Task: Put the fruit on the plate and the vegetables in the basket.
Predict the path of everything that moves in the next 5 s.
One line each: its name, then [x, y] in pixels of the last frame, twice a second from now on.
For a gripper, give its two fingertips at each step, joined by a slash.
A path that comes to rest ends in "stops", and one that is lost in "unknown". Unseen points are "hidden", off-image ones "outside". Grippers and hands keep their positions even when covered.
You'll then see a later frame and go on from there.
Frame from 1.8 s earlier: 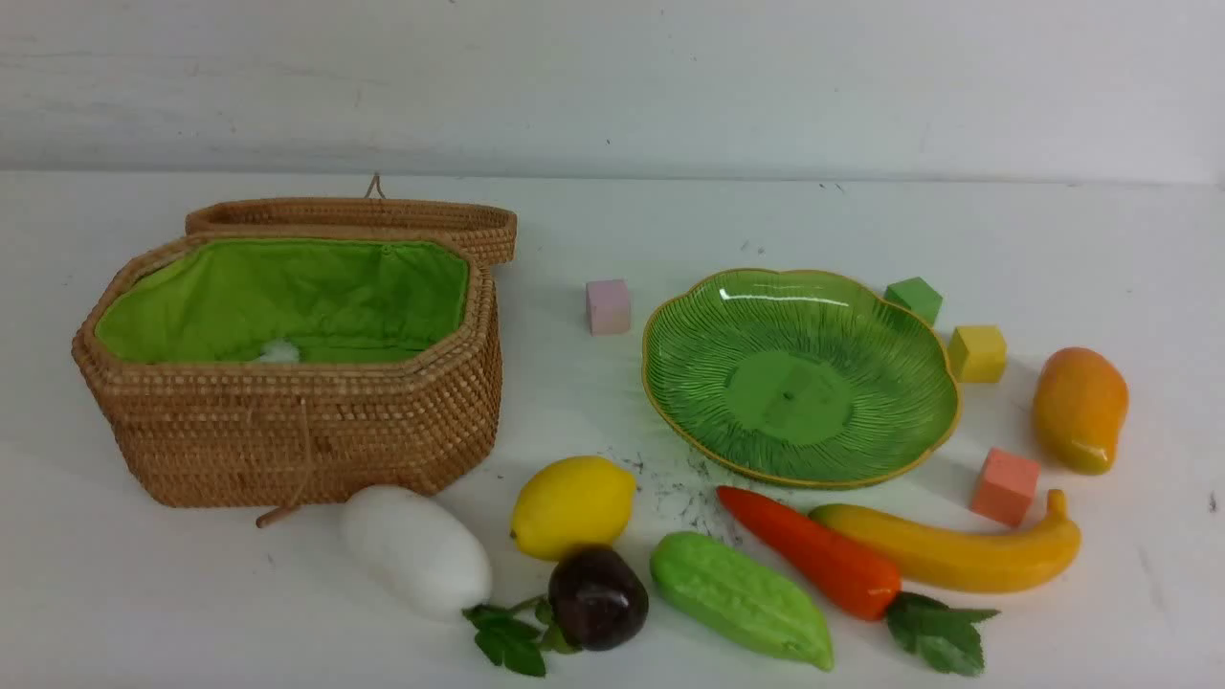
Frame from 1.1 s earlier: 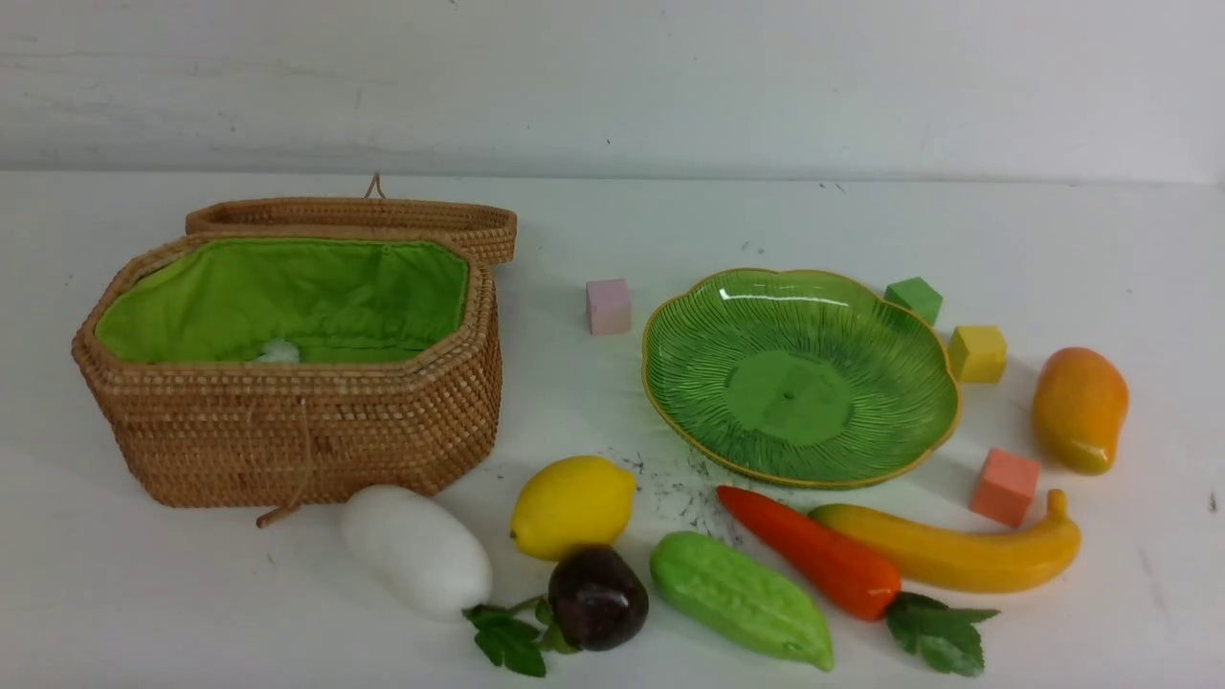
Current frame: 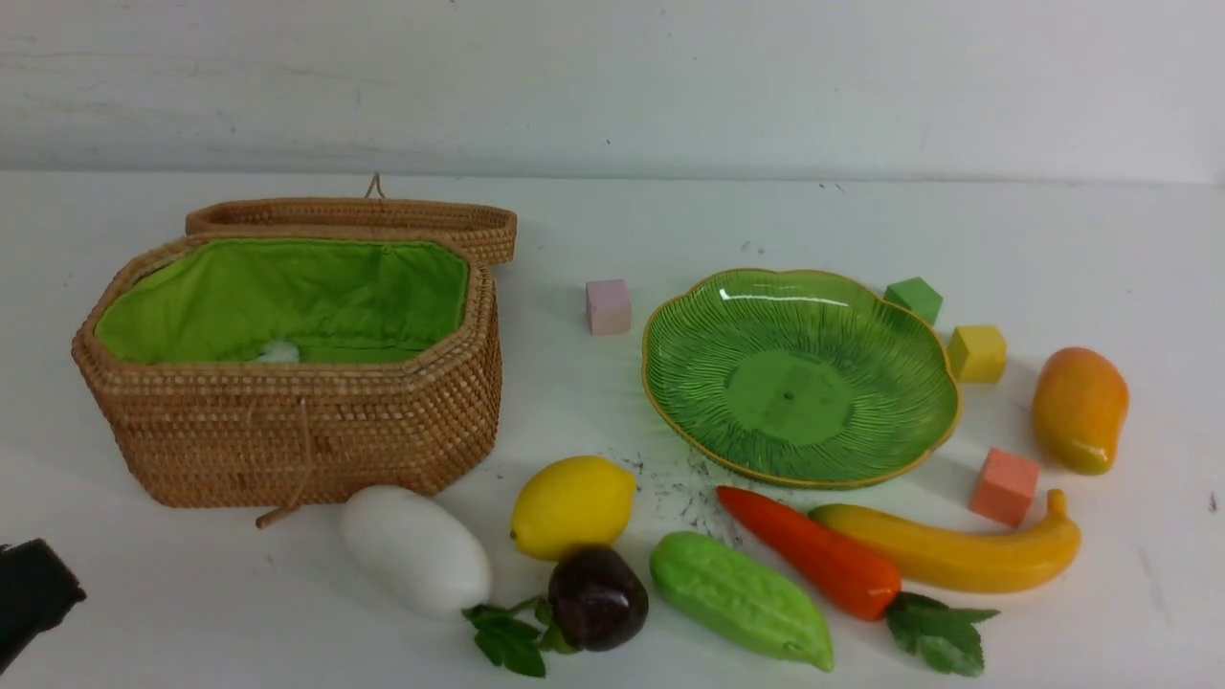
white radish with leaves: [433, 566] [433, 566] [433, 566] [433, 566] [433, 566] [433, 566] [433, 566] [419, 568] [400, 576] [389, 584] [389, 589]
robot's left gripper: [46, 582]/[46, 582] [145, 661]/[146, 661] [169, 651]/[169, 651] [168, 640]/[168, 640] [356, 639]/[356, 639] [360, 580]/[398, 574] [369, 554]/[476, 527] [366, 556]/[460, 535] [363, 563]/[448, 544] [339, 570]/[376, 564] [301, 582]/[373, 571]

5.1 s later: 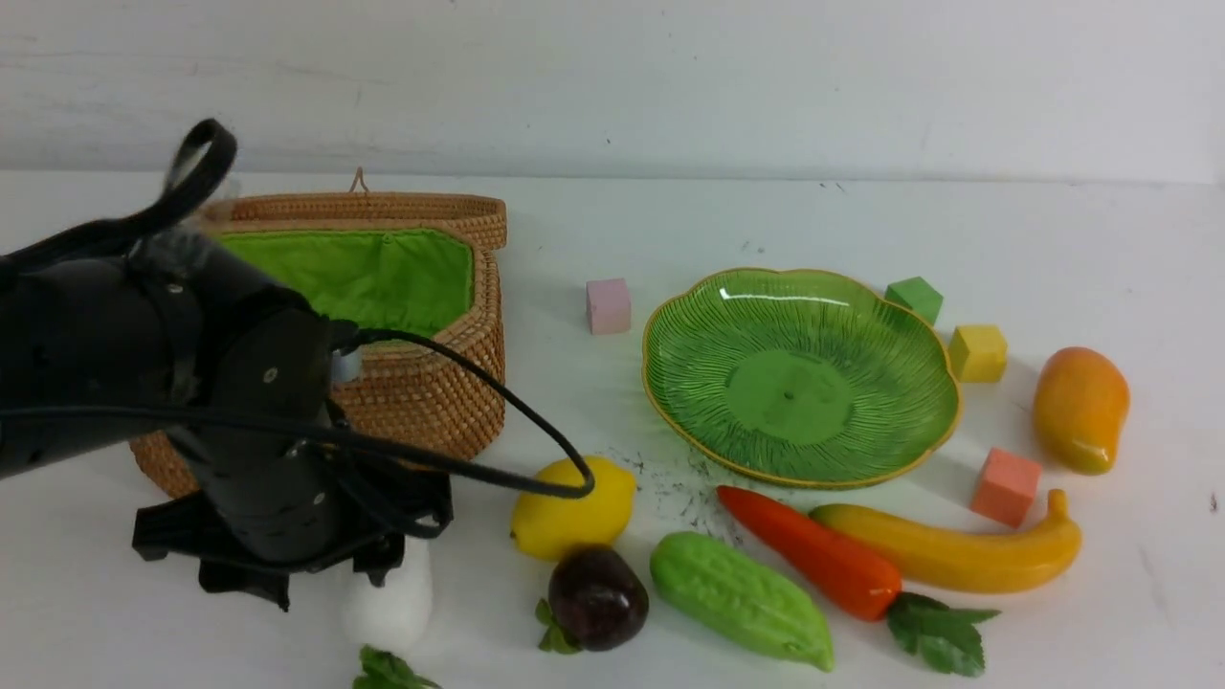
white radish with leaves: [389, 590] [406, 562] [412, 558] [403, 562] [360, 535] [294, 481] [263, 286] [266, 239] [276, 331] [285, 350] hidden
robot's left gripper: [291, 583]/[374, 571] [351, 594]/[448, 577] [366, 571]/[460, 549] [356, 573]/[449, 552] [334, 604]/[420, 588] [239, 592]/[340, 579] [204, 222]/[291, 286] [246, 239]/[279, 311] [241, 213]/[280, 300] [358, 245]/[371, 263] [658, 450]/[671, 484]

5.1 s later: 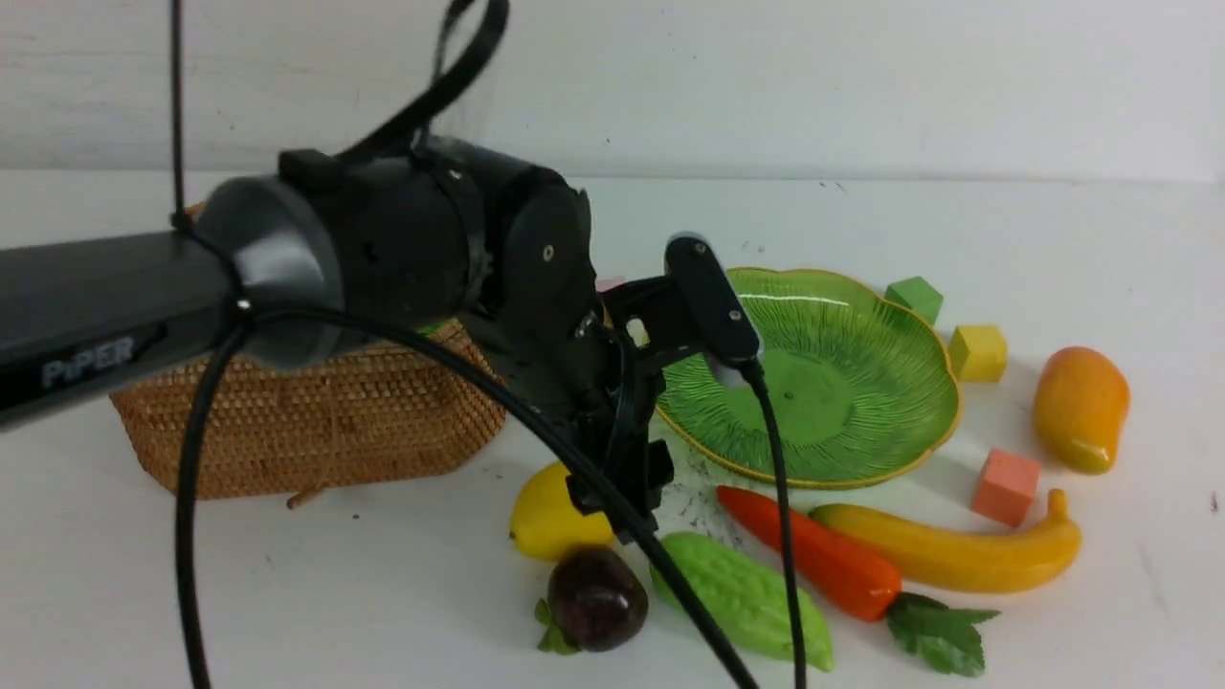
yellow lemon: [572, 507] [567, 503] [593, 456] [619, 408] [699, 370] [768, 362] [768, 386] [768, 410] [764, 404] stops
dark purple mangosteen: [593, 599] [593, 599] [593, 599] [593, 599] [593, 599] [593, 599] [593, 599] [593, 599] [593, 599] [593, 603] [616, 531]
robot's left gripper: [626, 443]/[651, 505] [593, 441]/[621, 522] [583, 464]/[610, 538] [600, 415]/[628, 487] [770, 248]/[832, 299] [772, 295]/[841, 354] [784, 304]/[790, 307] [644, 560]/[644, 560] [564, 506]/[631, 590] [585, 553]/[630, 645] [559, 572]/[598, 648]

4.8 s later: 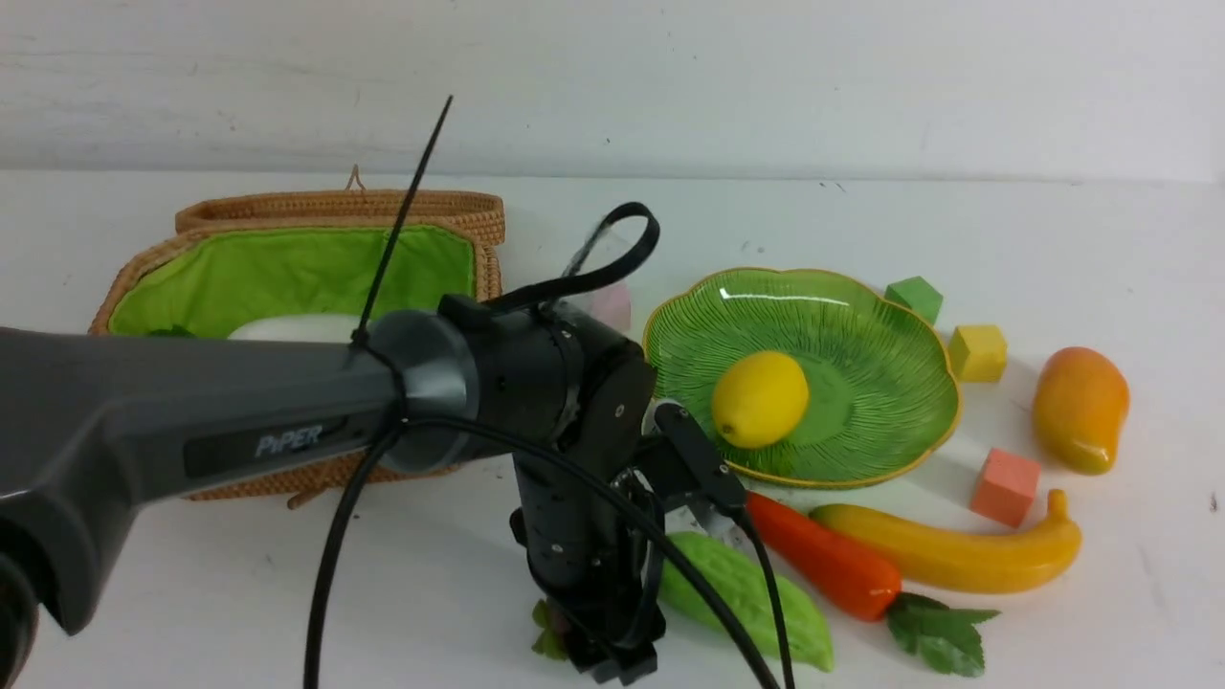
yellow lemon: [760, 398] [762, 402] [764, 404] [764, 404] [764, 404] [764, 404] [804, 402] [864, 413] stops
dark purple mangosteen: [591, 609] [653, 415] [796, 312] [790, 287] [789, 256] [800, 256] [732, 350] [714, 366] [771, 370] [760, 368] [750, 366]
robot's left gripper: [577, 591]/[615, 668] [625, 409]/[681, 477] [762, 299]/[822, 356] [769, 263]/[834, 319] [765, 236]/[834, 290] [780, 240]/[856, 286] [775, 246]/[860, 295] [743, 237]/[743, 237] [362, 454]/[362, 454] [127, 648]/[127, 648] [99, 686]/[100, 686]
robot's right gripper: outside outside outside outside outside outside outside outside [955, 517]/[986, 502] [735, 565]/[769, 528] [689, 608]/[732, 539]

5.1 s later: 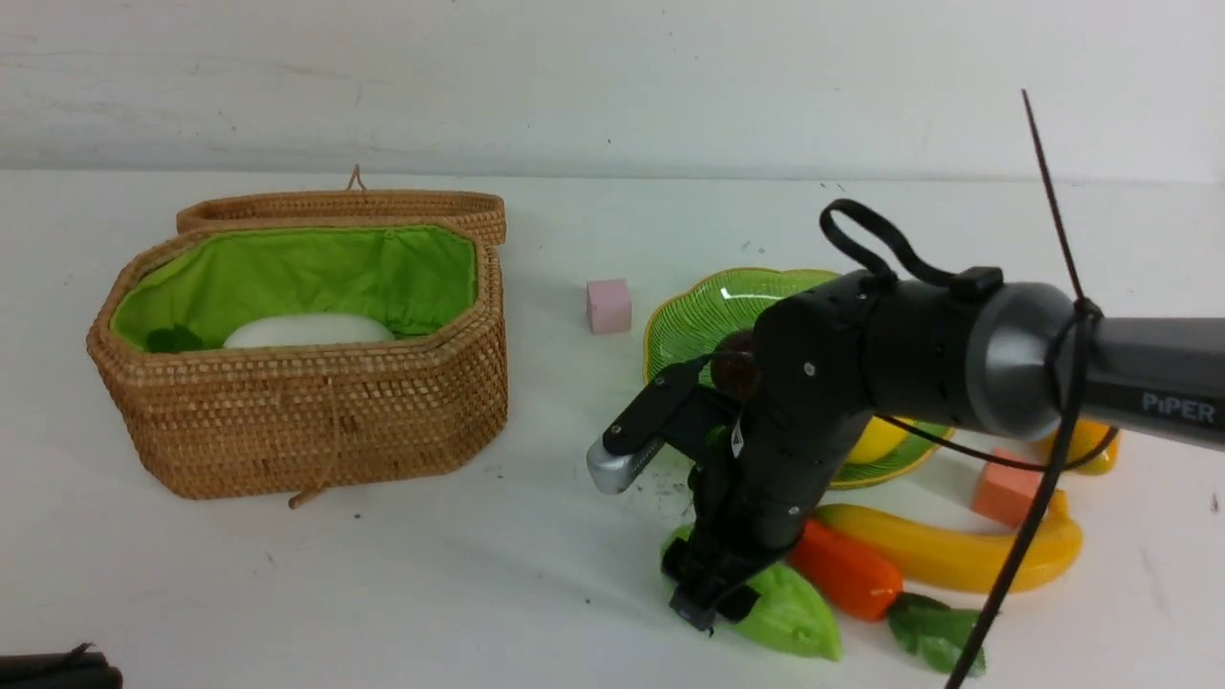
green bitter gourd: [754, 591] [699, 536] [523, 299] [358, 178] [356, 333] hidden hidden hidden hidden hidden hidden
orange carrot with leaves: [856, 578] [856, 578] [856, 578] [856, 578] [856, 578] [856, 578] [856, 578] [848, 586] [835, 598] [657, 441] [368, 172]
robot's left gripper: outside [82, 671]/[82, 671] outside outside outside [82, 600]/[82, 600] outside outside outside [95, 641]/[96, 643] outside
robot's right gripper: [691, 617]/[732, 550] [686, 646]/[721, 596] [463, 326]/[514, 279] [298, 170]/[358, 131] [252, 197]/[327, 137] [577, 219]/[578, 219] [881, 491]/[904, 472] [807, 591]/[856, 555] [795, 618]/[837, 590] [665, 523]/[706, 483] [285, 136]/[338, 95]

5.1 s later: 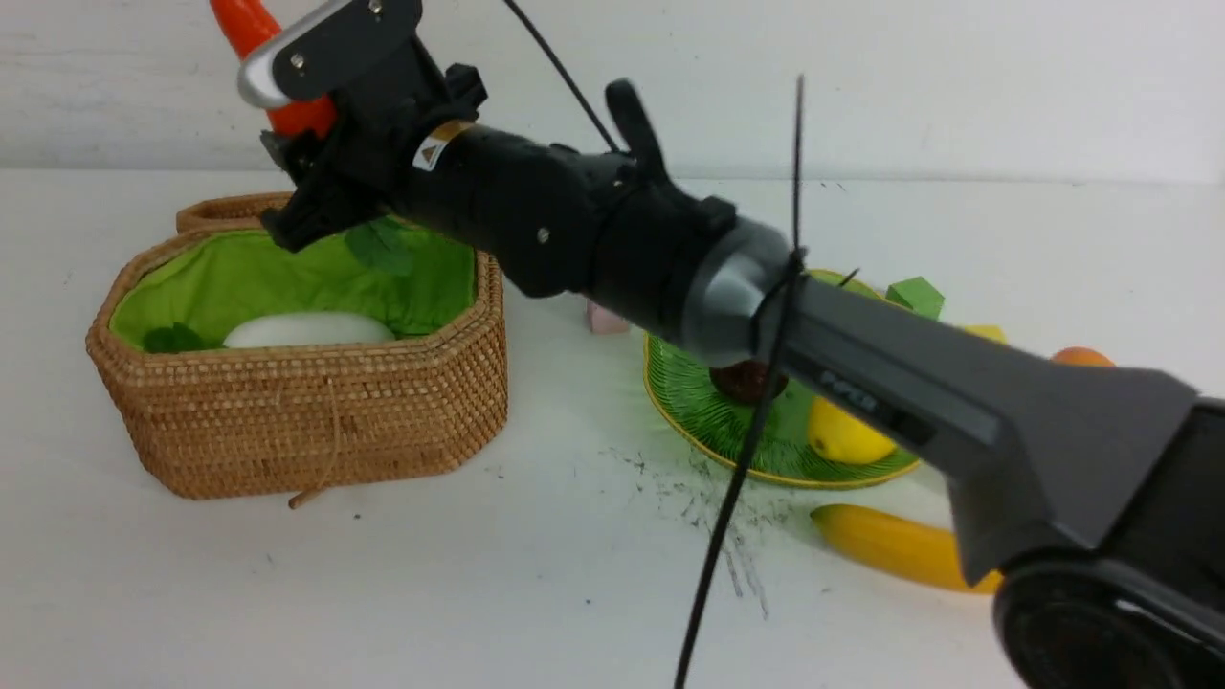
dark purple mangosteen: [748, 366] [748, 366] [748, 366] [748, 366] [748, 366] [748, 366] [748, 366] [751, 364] [752, 364] [757, 364] [779, 364]
orange carrot with leaves: [310, 119] [329, 293] stops
yellow banana: [955, 551] [955, 551] [955, 551] [955, 551] [957, 553] [950, 535] [878, 416] [742, 346] [721, 343] [735, 354] [747, 400]
robot's left gripper: outside outside [92, 574]/[94, 575] [122, 594]/[124, 595] [119, 665]/[121, 666] outside [126, 685]/outside [130, 640]/[133, 644] stops
robot's right gripper: [272, 142]/[324, 102] [278, 251]/[339, 184] [695, 168]/[696, 167] [994, 525]/[1024, 480] [916, 585]/[938, 517] [926, 599]/[937, 560] [886, 499]/[914, 468] [660, 314]/[696, 308] [666, 327]/[703, 322] [683, 313]/[724, 316] [698, 258]/[756, 261]

